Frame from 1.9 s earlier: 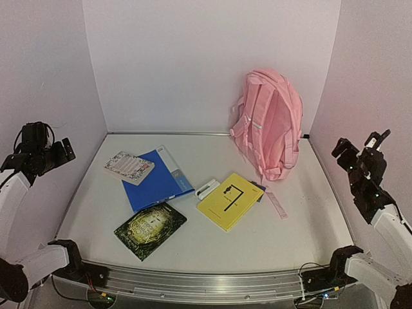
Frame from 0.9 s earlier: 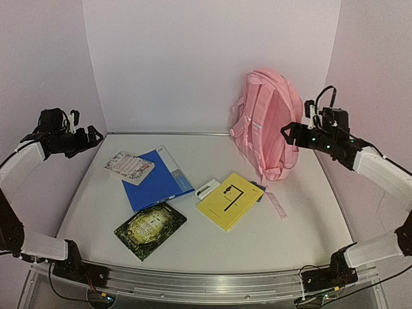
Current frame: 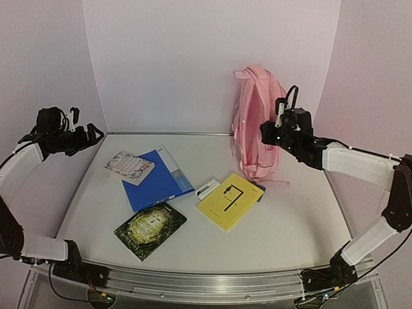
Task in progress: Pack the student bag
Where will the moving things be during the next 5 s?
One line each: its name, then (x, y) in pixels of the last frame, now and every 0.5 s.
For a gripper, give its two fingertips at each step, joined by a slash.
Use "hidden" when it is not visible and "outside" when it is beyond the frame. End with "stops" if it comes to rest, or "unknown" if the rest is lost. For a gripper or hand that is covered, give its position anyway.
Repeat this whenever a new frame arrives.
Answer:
pink backpack: (259, 122) (244, 120) (244, 120) (244, 120) (244, 120) (245, 120) (237, 125) (232, 130) (229, 133) stops
yellow book: (230, 201) (230, 203) (230, 203) (230, 203) (230, 203) (230, 203) (228, 212) (227, 220) (226, 227) stops
white stapler: (207, 189) (207, 189) (207, 189) (207, 189) (207, 189) (207, 189) (206, 191) (200, 196) (192, 203) stops
dark blue wallet: (254, 191) (253, 191) (253, 191) (253, 191) (253, 191) (253, 191) (249, 194) (244, 197) (238, 200) stops
robot's left gripper: (85, 143)/(103, 135) (91, 144)/(108, 136) (102, 147)/(119, 141) (107, 148)/(125, 144) (106, 148)/(125, 144) (106, 148)/(125, 144) (107, 147)/(125, 143) (117, 148)/(134, 146) (161, 160)/(180, 163) (170, 171)/(192, 173) (180, 170)/(189, 170)
robot's right gripper: (261, 127)/(267, 128) (212, 118)/(219, 120) (210, 110)/(229, 114) (276, 93)/(291, 101) (272, 86)/(283, 95) (268, 96)/(269, 97) (262, 102)/(262, 103) (248, 114)/(248, 115) (260, 101)/(270, 117) (285, 95)/(301, 111) (273, 103)/(287, 115)

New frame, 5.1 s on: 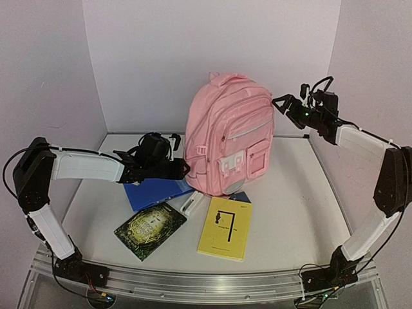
pink backpack: (228, 134) (221, 133) (216, 131) stops
robot's left gripper: (182, 169)/(188, 169) (172, 162)/(172, 162) (161, 151)/(161, 151) (155, 148)/(164, 151) (135, 146)/(153, 143) (129, 152)/(148, 147) (128, 151)/(147, 146) (128, 153)/(148, 147) (131, 150)/(151, 144) (144, 151)/(158, 146) (152, 150)/(164, 147)
robot's right gripper: (273, 102)/(286, 113) (272, 105)/(284, 115) (280, 122)/(286, 135) (276, 130)/(278, 143) (272, 130)/(272, 141) (268, 129)/(267, 139) (268, 130)/(267, 133) (271, 125)/(271, 126) (273, 97)/(273, 97) (263, 82)/(263, 82) (251, 76)/(251, 76)

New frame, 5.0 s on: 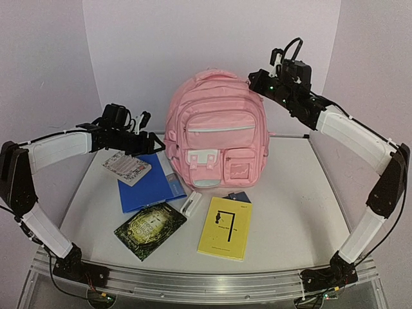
pink backpack: (216, 129) (216, 130) (216, 130) (217, 130) (219, 131) (226, 132) (232, 134) stops
robot's left gripper: (152, 150)/(164, 147) (156, 145)/(166, 144) (158, 136)/(167, 133) (166, 139)/(170, 138) (171, 139)/(171, 139) (186, 143)/(187, 143) (186, 144)/(187, 143) (168, 138)/(177, 135) (132, 151)/(144, 146) (127, 159)/(141, 153) (124, 167)/(141, 161)
robot's right gripper: (251, 76)/(251, 76) (247, 76)/(247, 76) (245, 76)/(246, 76) (242, 76)/(242, 76) (223, 75)/(224, 75) (216, 79)/(217, 79) (196, 97)/(197, 97) (192, 111)/(192, 111) (184, 122)/(184, 122) (178, 137)/(181, 136) (157, 154)/(173, 147)

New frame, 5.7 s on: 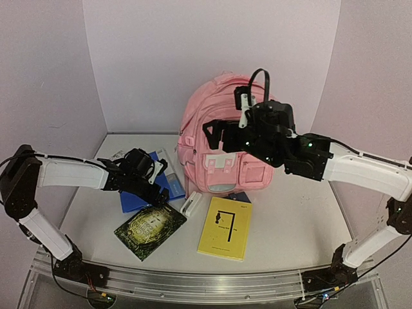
blue clip file folder: (149, 182) (149, 182) (148, 180) (144, 174) (142, 161) (142, 146) (142, 137) (143, 138) (145, 138) (147, 136) (154, 127)
robot's left gripper: (148, 187)/(167, 199) (158, 187)/(176, 205) (164, 188)/(170, 196) (157, 175)/(157, 175) (146, 148)/(146, 148) (135, 125)/(135, 125) (128, 110)/(129, 110) (129, 111)/(129, 111) (128, 109)/(129, 109) (127, 110)/(132, 108) (106, 90)/(133, 79)
robot's right gripper: (205, 127)/(234, 127) (275, 114)/(300, 125) (283, 118)/(306, 131) (287, 115)/(309, 128) (278, 111)/(298, 122) (238, 115)/(262, 119) (158, 161)/(190, 144) (129, 191)/(157, 166) (123, 183)/(151, 165) (146, 167)/(146, 167) (170, 145)/(170, 145)

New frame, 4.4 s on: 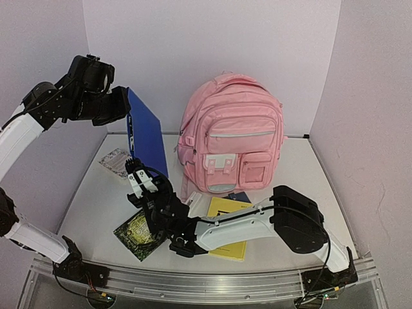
pink backpack: (230, 134) (230, 134) (230, 134) (230, 134) (230, 134) (230, 134) (230, 135) (227, 137) (219, 139) (216, 140) (212, 140)
blue clip file folder: (146, 137) (150, 128) (181, 117) (210, 68) (228, 38) (237, 33) (245, 33) (243, 39) (241, 39) (236, 33) (235, 42)
robot's left gripper: (129, 108)/(129, 108) (109, 99)/(136, 89) (101, 88)/(125, 76) (110, 104)/(131, 97) (162, 109)/(179, 114) (191, 103)/(202, 107) (205, 107)/(211, 110) (205, 116)/(206, 117) (191, 125)/(192, 126) (189, 128)/(189, 128) (181, 124)/(181, 124)
robot's right gripper: (142, 166)/(144, 165) (164, 150)/(164, 150) (195, 133)/(195, 133) (222, 74)/(222, 74) (262, 17)/(262, 17) (268, 26)/(268, 26) (282, 26)/(282, 26) (285, 32)/(285, 32) (284, 33)/(284, 33) (282, 21)/(282, 21) (277, 40)/(277, 40)

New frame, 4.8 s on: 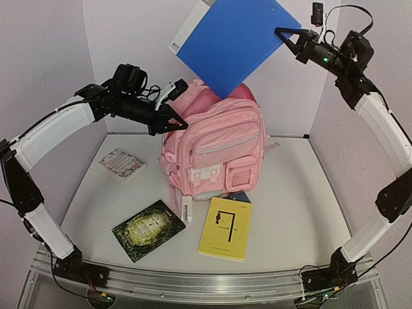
blue clip file folder: (234, 35) (238, 54) (241, 66) (237, 83) (234, 94) hidden hidden hidden hidden hidden hidden
robot's left gripper: (186, 126)/(186, 126) (179, 123)/(179, 124) (165, 105)/(174, 111) (169, 89)/(179, 95) (172, 94)/(182, 99) (173, 98)/(183, 103) (169, 112)/(182, 115) (123, 137)/(141, 132) (120, 162)/(139, 167) (116, 175)/(132, 184) (122, 175)/(129, 180)
robot's right gripper: (277, 30)/(277, 30) (284, 45)/(284, 45) (282, 63)/(282, 63) (276, 74)/(276, 74) (268, 88)/(271, 83) (267, 89)/(273, 82) (273, 87)/(289, 87) (295, 86)/(310, 91) (294, 94)/(307, 100) (294, 94)/(307, 100) (296, 93)/(310, 98)

